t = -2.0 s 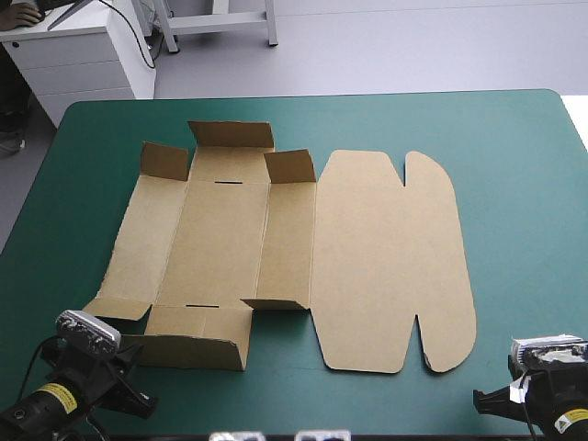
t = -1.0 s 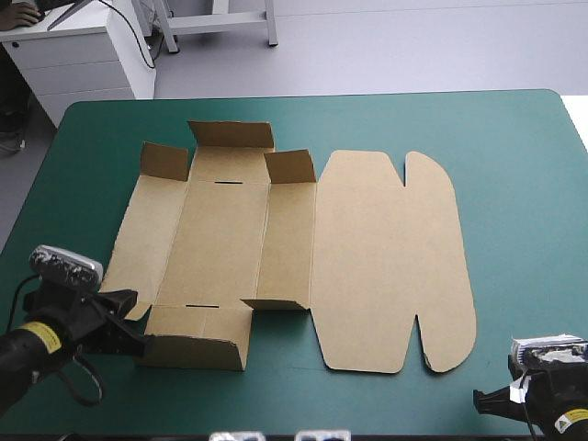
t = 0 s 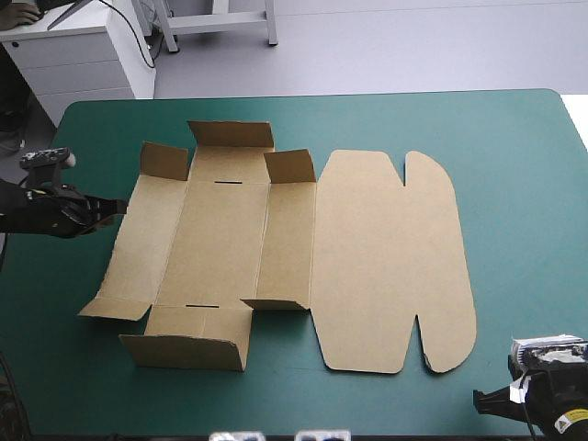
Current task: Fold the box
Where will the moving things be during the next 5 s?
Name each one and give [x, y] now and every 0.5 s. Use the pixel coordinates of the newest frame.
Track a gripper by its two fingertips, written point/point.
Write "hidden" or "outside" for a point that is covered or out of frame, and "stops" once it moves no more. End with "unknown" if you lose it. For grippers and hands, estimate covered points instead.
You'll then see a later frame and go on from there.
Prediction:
brown cardboard box: [290, 254] [290, 254] [290, 254] [290, 254] [291, 253] [294, 252] [301, 259] [315, 275] [334, 298] [361, 304] [367, 303]
left gripper: [101, 210]/[115, 220] [79, 242]/[82, 248] [94, 252]/[88, 261] [109, 253]/[82, 268] [137, 252]/[113, 267] [158, 251]/[145, 260] [175, 230]/[172, 231] [210, 180]/[207, 178] [281, 183]/[280, 178] [333, 194]/[333, 188] [344, 205]/[344, 198]
right gripper: [510, 357]/[567, 355] [510, 357]/[567, 355] [511, 357]/[568, 354] [513, 356]/[570, 354] [513, 356]/[570, 354] [513, 356]/[570, 354] [513, 356]/[570, 354] [513, 356]/[570, 354] [513, 356]/[570, 354] [522, 337]/[578, 338] [535, 259]/[584, 264]

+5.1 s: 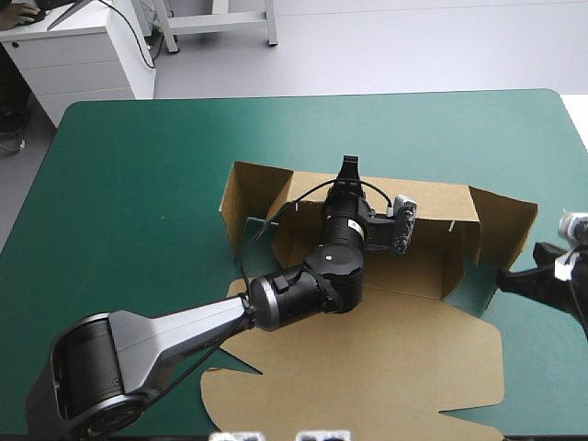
right gripper: [537, 244]/[585, 250] [521, 227]/[565, 230] [504, 210]/[544, 210] [493, 204]/[529, 201] [500, 230]/[535, 227] [501, 256]/[539, 256] [491, 270]/[531, 272] [488, 282]/[529, 285] [484, 269]/[522, 274] [486, 266]/[523, 269] [486, 271]/[523, 271]

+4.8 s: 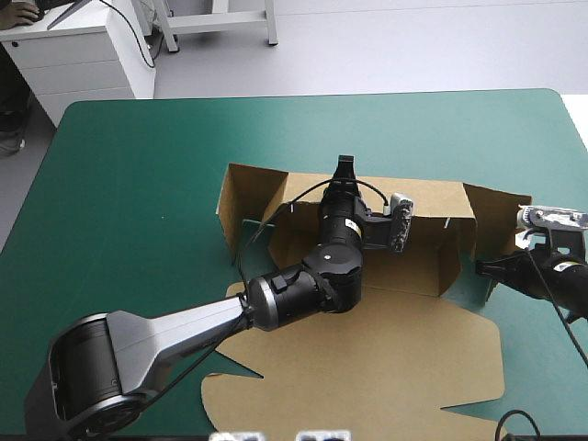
brown cardboard box: [366, 303] [366, 303] [366, 303] [366, 303] [366, 303] [366, 303] [362, 304] [357, 305] [353, 306] stops
right gripper: [488, 265]/[524, 266] [481, 284]/[522, 283] [494, 270]/[545, 269] [515, 219]/[567, 218] [515, 176]/[557, 177] [494, 185]/[529, 187] [483, 210]/[516, 207] [476, 234]/[508, 227] [469, 259]/[500, 247] [453, 264]/[481, 246] [450, 241]/[466, 233]

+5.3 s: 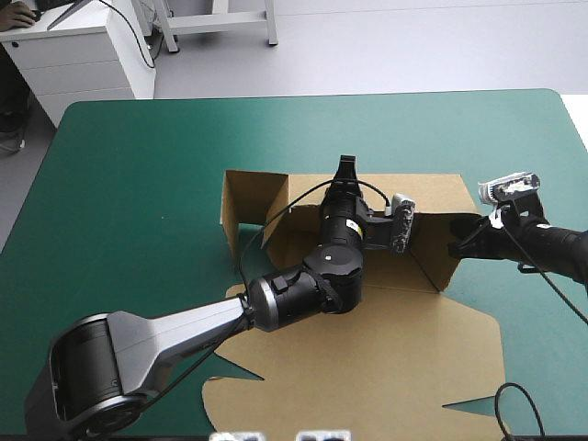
brown cardboard box: [350, 305] [351, 303] [352, 299] [353, 297] [350, 296] [336, 300] [328, 301] [333, 302] [341, 303] stops
left gripper: [343, 206]/[343, 198] [344, 207]/[344, 198] [350, 222]/[355, 181] [359, 225]/[362, 177] [301, 193]/[307, 160] [157, 130]/[195, 138] [97, 162]/[136, 174] [98, 190]/[133, 197] stops
right gripper: [450, 227]/[458, 224] [452, 226]/[458, 223] [454, 222]/[461, 219] [455, 217]/[462, 215] [449, 215]/[456, 214] [428, 214]/[434, 213] [416, 208]/[422, 206] [396, 199]/[402, 198] [390, 179]/[403, 178] [406, 144]/[437, 146] [401, 173]/[424, 173]

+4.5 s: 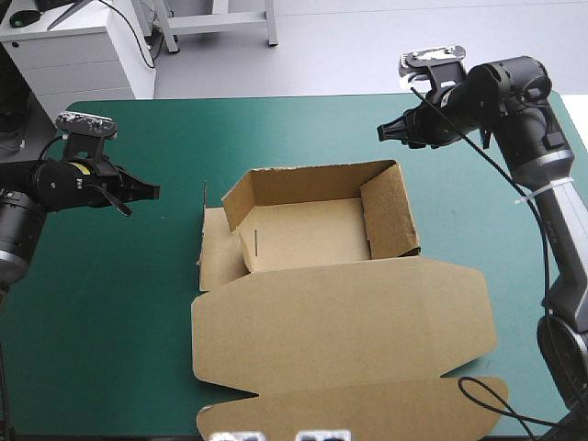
brown cardboard box: [340, 306] [340, 306] [340, 306] [345, 305] [349, 277] [349, 238] [345, 220] [341, 213] [336, 222] [332, 232] [327, 242]
left gripper: [98, 192]/[133, 199] [98, 193]/[133, 201] [98, 194]/[133, 202] [88, 192]/[123, 197] [93, 173]/[122, 179] [120, 148]/[138, 158] [183, 136]/[183, 143] [213, 139]/[213, 145] [218, 144]/[218, 150] [223, 148]/[223, 156] [226, 154]/[226, 163]
right gripper: [406, 144]/[437, 146] [401, 173]/[424, 173] [395, 202]/[411, 200] [395, 213]/[403, 210] [413, 186]/[420, 184] [438, 149]/[445, 148] [455, 133]/[462, 133] [452, 129]/[460, 129] [435, 132]/[443, 132] [418, 135]/[426, 134] [401, 139]/[409, 138]

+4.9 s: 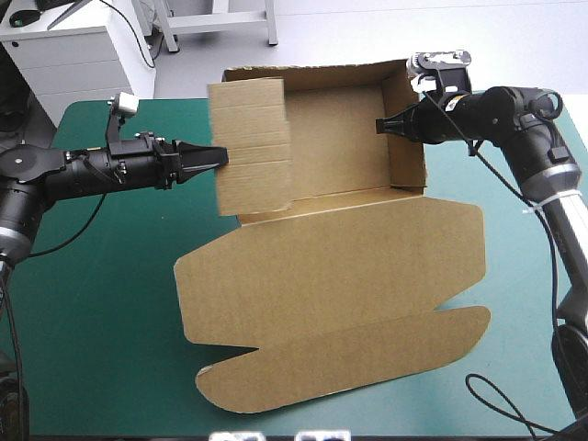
brown cardboard box: [329, 239] [323, 249] [316, 260] [305, 273] [292, 287] [284, 299] [277, 311] stops
left gripper: [227, 152]/[227, 160] [222, 160]/[223, 171] [218, 168]/[219, 183] [207, 181]/[217, 192] [195, 195]/[215, 202] [200, 209]/[214, 213] [205, 223]/[214, 224] [197, 221]/[224, 228] [185, 206]/[216, 215] [152, 163]/[185, 172] [75, 177]/[129, 188]
right gripper: [406, 137]/[413, 136] [389, 145]/[397, 144] [372, 153]/[380, 151] [368, 167]/[376, 166] [367, 183]/[374, 182] [362, 203]/[369, 202] [356, 224]/[365, 223] [354, 225]/[380, 222] [352, 202]/[380, 198] [359, 178]/[388, 176] [362, 190]/[391, 190]

